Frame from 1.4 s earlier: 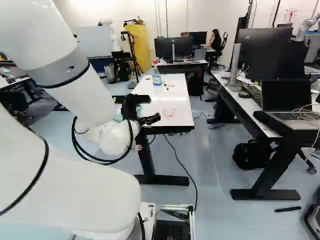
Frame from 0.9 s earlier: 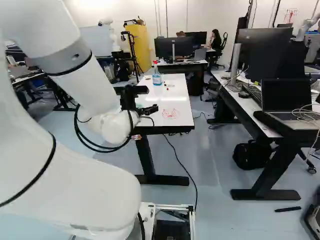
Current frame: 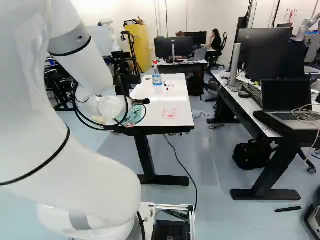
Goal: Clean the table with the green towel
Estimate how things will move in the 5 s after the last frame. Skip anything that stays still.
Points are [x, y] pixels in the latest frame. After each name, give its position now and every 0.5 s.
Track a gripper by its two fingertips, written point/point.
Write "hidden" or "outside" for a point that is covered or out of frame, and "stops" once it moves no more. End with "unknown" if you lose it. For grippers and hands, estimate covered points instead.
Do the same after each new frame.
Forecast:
green towel: [129, 113] [129, 113] [129, 113] [129, 113] [129, 113] [129, 113] [129, 113] [129, 114] [129, 113] [130, 112] [135, 108]
black robot gripper: [122, 101]/[149, 101] [121, 102]/[146, 102] [120, 103]/[144, 103] [118, 104]/[142, 104] [117, 101]/[139, 102] [118, 104]/[140, 104] [119, 107]/[139, 107] [130, 109]/[133, 109] [129, 107]/[132, 107] [130, 104]/[134, 103] [137, 98]/[140, 97]

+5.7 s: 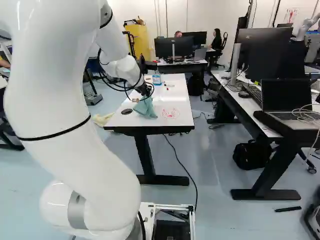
green towel: [145, 107] [152, 107] [158, 107] [165, 107] [166, 108] [166, 110] [166, 111] [165, 112] [165, 112] [164, 113] [163, 116]
black robot gripper: [146, 97]/[149, 97] [154, 97]/[157, 97] [161, 97]/[164, 96] [169, 97]/[171, 96] [169, 97]/[172, 97] [168, 101]/[171, 100] [169, 105]/[171, 104] [168, 106]/[171, 106] [168, 107]/[171, 106] [166, 108]/[169, 107] [165, 110]/[168, 110]

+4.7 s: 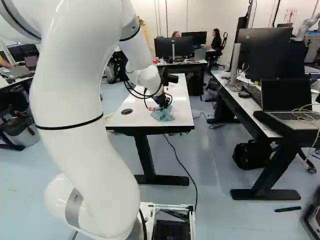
green towel: [163, 114] [163, 117] [164, 120] [170, 121] [173, 119] [172, 116] [168, 114] [164, 114] [162, 116] [163, 118] [168, 117]
black robot gripper: [165, 109]/[167, 108] [166, 112]/[169, 111] [169, 115]/[172, 114] [177, 115]/[180, 115] [180, 113]/[183, 112] [178, 110]/[181, 109] [172, 108]/[175, 107] [166, 108]/[169, 108] [163, 110]/[166, 110] [168, 112]/[171, 112] [173, 111]/[176, 110]

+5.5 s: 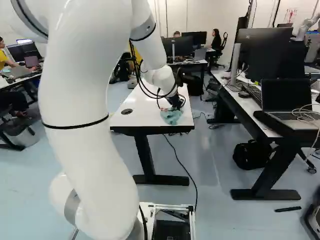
green towel: [171, 116] [169, 113] [165, 112] [162, 114] [159, 116] [159, 115] [158, 117] [157, 119] [156, 118] [152, 117] [145, 114]
black robot gripper: [178, 109]/[181, 109] [172, 107]/[175, 106] [166, 105]/[169, 104] [161, 107]/[163, 107] [158, 110]/[162, 109] [158, 107]/[161, 106] [156, 109]/[159, 109] [154, 111]/[157, 110] [153, 110]/[156, 109] [150, 107]/[153, 106] [144, 103]/[147, 103]

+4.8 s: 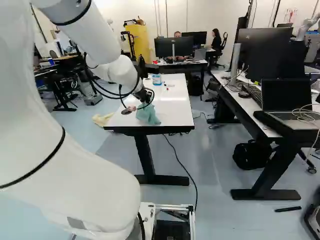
green towel: [147, 115] [141, 113] [134, 112] [130, 111] stops
black robot gripper: [146, 104]/[150, 103] [139, 103]/[142, 102] [132, 102]/[135, 101] [127, 101]/[131, 101] [118, 99]/[134, 99] [115, 98]/[139, 99] [119, 98]/[143, 99] [126, 98]/[149, 99] [133, 98]/[157, 100] [140, 98]/[163, 100] [142, 98]/[165, 100]

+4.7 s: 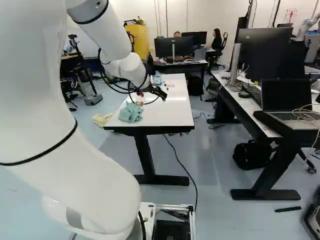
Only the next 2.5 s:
black robot gripper: [142, 97]/[165, 100] [142, 98]/[165, 101] [142, 100]/[166, 103] [139, 103]/[165, 105] [136, 107]/[164, 108] [132, 112]/[162, 112]

